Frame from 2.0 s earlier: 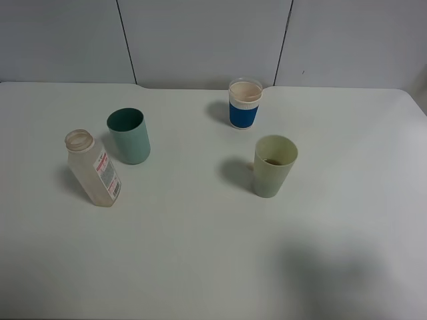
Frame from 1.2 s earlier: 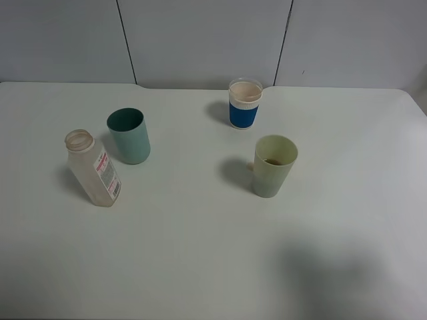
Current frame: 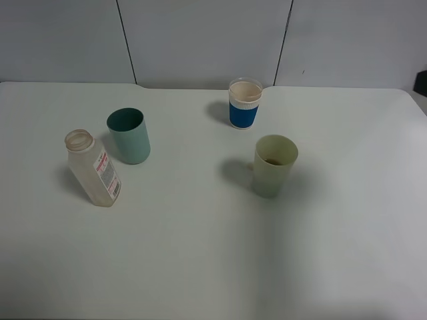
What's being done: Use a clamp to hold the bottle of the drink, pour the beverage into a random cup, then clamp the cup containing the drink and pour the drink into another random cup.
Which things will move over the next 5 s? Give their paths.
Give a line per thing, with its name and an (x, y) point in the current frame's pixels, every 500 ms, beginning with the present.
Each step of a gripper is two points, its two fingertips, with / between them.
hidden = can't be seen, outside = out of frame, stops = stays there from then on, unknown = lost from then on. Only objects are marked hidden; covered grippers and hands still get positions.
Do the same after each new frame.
black robot gripper: (414, 89)/(417, 83) (312, 106)/(315, 100) (297, 144)/(300, 139) (292, 178)/(297, 172) (286, 192)/(293, 187) (279, 194)/(292, 188) (266, 196)/(290, 186) (252, 196)/(288, 183) (243, 183)/(284, 168) (248, 175)/(282, 166) (250, 174)/(283, 166)

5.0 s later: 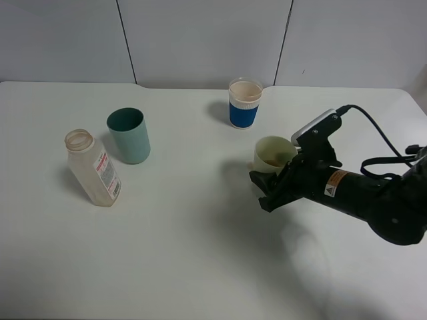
pale green plastic cup: (274, 166) (296, 135) (319, 96) (344, 49) (312, 55) (301, 51) (283, 52) (282, 52) (283, 51) (285, 50) (285, 48)
black robot gripper: (250, 174)/(284, 166) (271, 141)/(304, 135) (293, 100)/(325, 96) (315, 51)/(347, 49) (282, 55)/(314, 54) (267, 64)/(300, 55) (250, 73)/(284, 56) (253, 78)/(280, 55) (254, 87)/(277, 53) (257, 93)/(276, 51) (263, 93)/(275, 49)

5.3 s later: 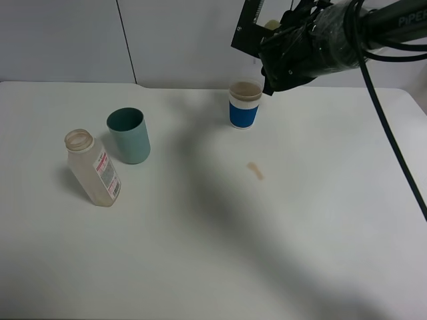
pale green plastic cup: (286, 47) (286, 46) (286, 45) (286, 45) (286, 45) (286, 45) (286, 45) (285, 45) (282, 46) (269, 41) (240, 31)
black robot gripper: (266, 93)/(274, 48) (269, 92)/(274, 47) (272, 92)/(274, 46) (274, 93)/(274, 45) (277, 93)/(273, 45) (280, 93)/(272, 44) (284, 93)/(272, 43) (283, 93)/(272, 44) (257, 90)/(271, 47) (235, 75)/(264, 44) (202, 49)/(236, 35)

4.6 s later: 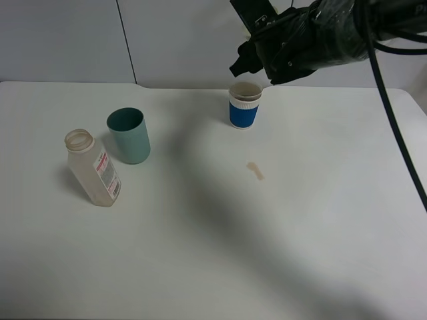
pale green plastic cup: (266, 39) (230, 34) (180, 48) (176, 75) (185, 115) (190, 144) (191, 159) (191, 163) (189, 164) (184, 168) (169, 157)
black robot gripper: (232, 71)/(262, 43) (194, 51)/(227, 38) (152, 63)/(184, 52) (152, 89)/(185, 77) (163, 129)/(194, 121) (169, 157)/(199, 149) (171, 170)/(200, 162) (170, 174)/(200, 166) (168, 177)/(200, 166) (163, 186)/(202, 166) (159, 177)/(199, 163)

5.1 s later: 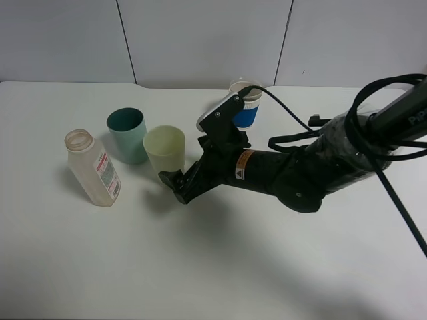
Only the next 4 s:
black robot gripper: (159, 175)/(199, 162) (161, 154)/(200, 144) (230, 81)/(257, 73) (313, 50)/(330, 43) outside outside outside outside outside

